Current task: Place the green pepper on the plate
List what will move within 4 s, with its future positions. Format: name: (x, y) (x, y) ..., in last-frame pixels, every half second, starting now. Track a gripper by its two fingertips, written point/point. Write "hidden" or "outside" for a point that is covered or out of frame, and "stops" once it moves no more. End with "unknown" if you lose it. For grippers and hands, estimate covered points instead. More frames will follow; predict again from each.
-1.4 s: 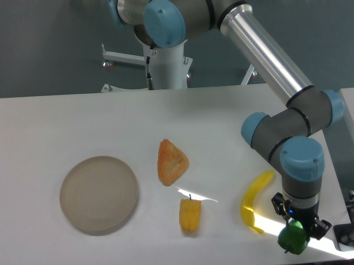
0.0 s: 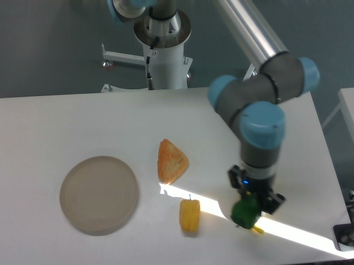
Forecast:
green pepper: (248, 211) (169, 195) (123, 191) (95, 189) (93, 193) stops
gripper: (256, 207)/(248, 201) (181, 189)/(174, 185) (120, 188)/(113, 185) (98, 185)/(92, 180) (96, 191)/(91, 186) (96, 193)/(91, 188) (103, 197)/(83, 178) (110, 192)/(88, 173) (162, 186)/(137, 169)

